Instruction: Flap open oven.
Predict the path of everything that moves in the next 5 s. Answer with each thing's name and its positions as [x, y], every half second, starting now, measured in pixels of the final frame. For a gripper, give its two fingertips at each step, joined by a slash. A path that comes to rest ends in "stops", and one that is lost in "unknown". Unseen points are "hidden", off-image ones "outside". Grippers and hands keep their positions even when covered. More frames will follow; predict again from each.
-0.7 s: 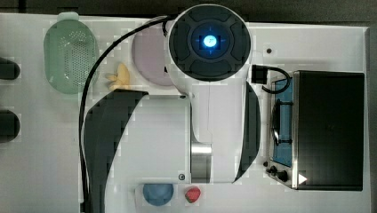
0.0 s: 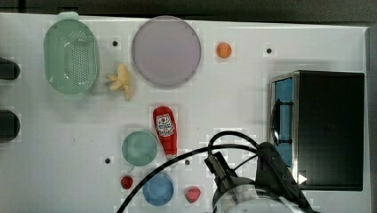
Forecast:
blue oven door with black handle: [282, 122] [282, 122] [282, 122] [282, 122] [282, 122] [282, 122] [277, 121] [269, 121] [261, 121] [251, 120] [250, 120]
robot gripper: [263, 144]/[271, 146] [268, 136]/[272, 140] [273, 128]/[274, 133] [277, 121]/[275, 128] [276, 120]/[275, 127] [276, 120]/[276, 127] [272, 120]/[272, 126] [266, 119]/[266, 125] [256, 118]/[256, 124] [237, 121]/[237, 126] [231, 120]/[230, 126]

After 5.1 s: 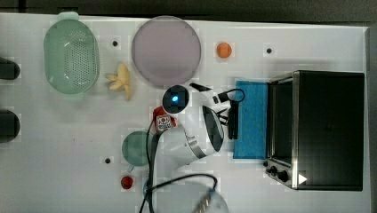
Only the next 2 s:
robot gripper: [230, 119]/[229, 125] [212, 96]/[212, 115] [219, 91]/[219, 113] [226, 87]/[226, 110] [233, 82]/[233, 108]

